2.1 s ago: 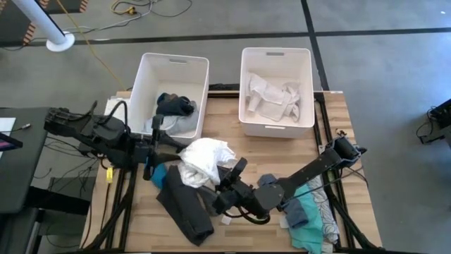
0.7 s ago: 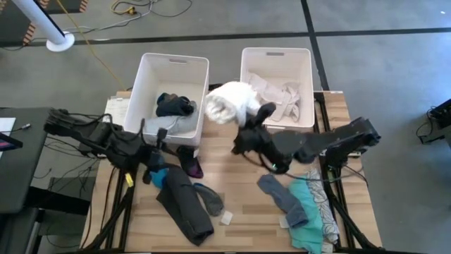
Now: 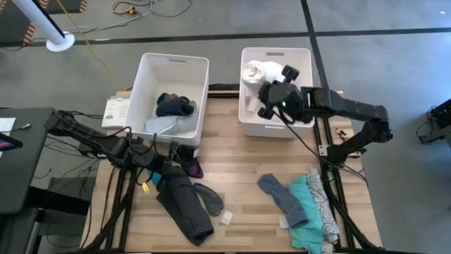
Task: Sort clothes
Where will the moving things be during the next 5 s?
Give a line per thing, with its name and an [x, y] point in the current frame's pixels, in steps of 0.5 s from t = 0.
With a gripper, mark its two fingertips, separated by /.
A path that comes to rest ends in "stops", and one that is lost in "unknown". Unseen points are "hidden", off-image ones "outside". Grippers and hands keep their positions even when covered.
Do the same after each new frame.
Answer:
white rolled garment: [263, 76] [264, 84] [263, 94] [263, 103] [264, 111] [262, 116] [262, 118] [260, 123] [258, 126] stops
white plastic basket: [277, 92] [277, 92] [277, 92] [278, 93] [280, 94] [278, 98] [278, 100] [278, 105] [278, 109] stops
robot's left gripper: [191, 167]/[189, 175] [192, 175]/[189, 182] [191, 179]/[187, 186] [190, 180]/[186, 187] [190, 180]/[186, 187] [190, 180]/[186, 187] [189, 180]/[185, 187] [187, 180]/[183, 187] [186, 190]/[180, 197] [189, 192]/[180, 202] [190, 195]/[181, 205]
robot's right gripper: [264, 82]/[264, 81] [267, 90]/[267, 90] [261, 103]/[262, 103] [263, 114]/[263, 113] [260, 123]/[260, 122] [258, 123]/[260, 117] [257, 123]/[259, 116] [255, 134]/[256, 127] [254, 133]/[256, 125] [257, 120]/[261, 109] [249, 125]/[252, 112]

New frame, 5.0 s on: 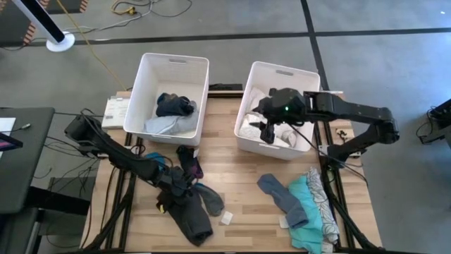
dark grey rolled garment: [187, 207] [187, 207] [189, 207] [192, 207] [198, 204] [203, 199] stops
robot's left gripper: [190, 195]/[181, 205] [190, 197]/[184, 203] [189, 199]/[187, 201] [192, 200]/[190, 202] [197, 201]/[196, 202] [200, 195]/[198, 197] [195, 194]/[194, 196] [195, 195]/[195, 197] [197, 184]/[196, 186] stops
robot's right gripper: [249, 125]/[252, 112] [246, 143]/[248, 129] [248, 156]/[249, 141] [250, 166]/[249, 150] [249, 175]/[248, 159] [245, 184]/[244, 169] [241, 188]/[241, 173] [233, 187]/[233, 173] [222, 186]/[223, 173] [218, 192]/[218, 179] [211, 204]/[209, 183]

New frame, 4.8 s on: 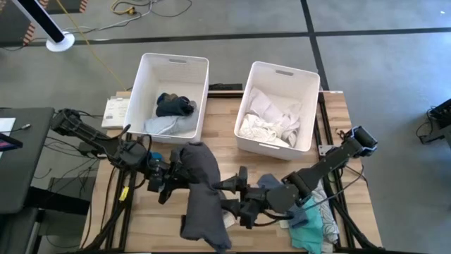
dark grey rolled garment: [202, 195] [200, 196] [199, 197] [200, 196] [202, 194] [211, 193] [206, 159] [197, 128] [190, 107] [180, 100] [174, 103]
robot's left gripper: [198, 183]/[197, 185] [200, 179]/[199, 182] [204, 182]/[203, 184] [205, 180]/[203, 184] [202, 168]/[198, 179] [185, 159]/[182, 171] [179, 160]/[175, 172] [181, 163]/[177, 174] [182, 175]/[178, 185] [183, 180]/[178, 190] [182, 185]/[177, 194]
robot's right gripper: [214, 204]/[213, 187] [206, 206]/[201, 183] [194, 201]/[191, 178] [193, 195]/[192, 186] [197, 196]/[197, 190] [205, 194]/[205, 187] [201, 158]/[202, 151] [195, 123]/[197, 116] [191, 99]/[193, 91] [179, 96]/[181, 89] [171, 97]/[173, 91]

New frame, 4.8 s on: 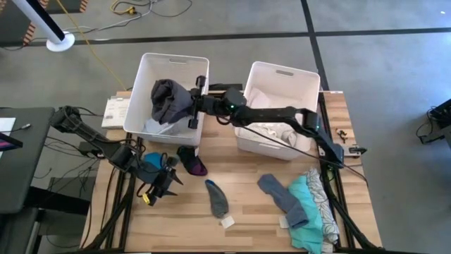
dark grey rolled garment: [173, 102] [175, 104] [185, 104] [188, 107] [189, 111] [191, 113] [189, 118] [187, 122] stops
white plastic basket: [168, 98] [171, 99] [184, 101] stops
robot's left gripper: [182, 185]/[177, 194] [182, 185]/[177, 194] [182, 184]/[177, 194] [182, 184]/[177, 194] [182, 184]/[177, 193] [182, 184]/[176, 193] [182, 183]/[177, 192] [181, 182]/[176, 192] [166, 174]/[162, 183] [158, 176]/[154, 185] [161, 173]/[156, 186]
robot's right gripper: [172, 98]/[174, 90] [173, 99]/[174, 93] [183, 99]/[184, 93] [186, 106]/[189, 95] [185, 111]/[187, 100] [188, 114]/[190, 102] [187, 117]/[189, 101] [186, 118]/[188, 99] [191, 127]/[191, 106] [207, 155]/[202, 133] [217, 177]/[209, 156]

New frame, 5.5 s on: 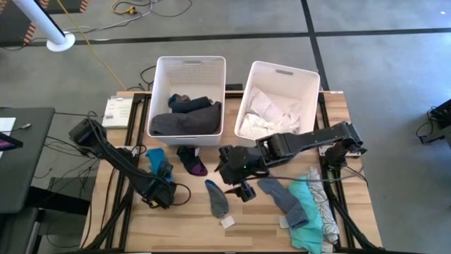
bright blue cloth: [159, 166] [163, 167] [177, 175] [191, 183] [197, 188] [197, 186] [197, 178] [198, 162] [205, 130] [209, 96] [206, 80]
robot's left gripper: [166, 175]/[161, 185] [170, 180]/[170, 181] [182, 184]/[182, 185] [189, 184]/[189, 185] [193, 185]/[193, 185] [201, 180]/[200, 180] [201, 182]/[201, 182] [192, 184]/[190, 193] [190, 178]/[188, 186] [205, 167]/[204, 176] [205, 165]/[205, 174]
robot's right gripper: [224, 193]/[215, 171] [230, 201]/[221, 180] [226, 200]/[220, 179] [212, 202]/[209, 181] [204, 197]/[203, 175] [194, 194]/[194, 174] [192, 174]/[192, 173] [195, 159]/[195, 159] [206, 123]/[206, 123] [213, 79]/[213, 79] [196, 61]/[196, 61]

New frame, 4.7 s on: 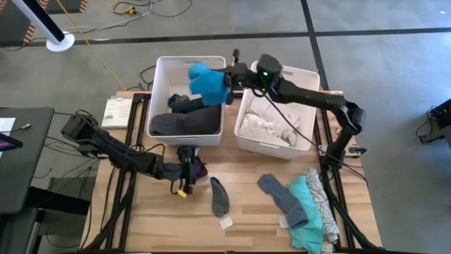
bright blue cloth: [209, 84] [204, 78] [199, 71] [206, 83] [206, 87] stops
robot's left gripper: [207, 165]/[207, 174] [204, 166]/[204, 174] [204, 166]/[204, 175] [204, 166]/[204, 175] [204, 166]/[205, 175] [204, 166]/[205, 175] [202, 167]/[203, 175] [198, 166]/[197, 179] [196, 164]/[195, 176] [193, 164]/[193, 169] [198, 168]/[198, 168]
robot's right gripper: [207, 73]/[207, 73] [192, 59]/[192, 59] [194, 61]/[194, 61] [200, 75]/[200, 72] [200, 81]/[202, 73] [209, 80]/[212, 70] [209, 78]/[213, 67] [213, 79]/[216, 67] [215, 89]/[217, 77] [214, 99]/[215, 86] [217, 113]/[217, 100]

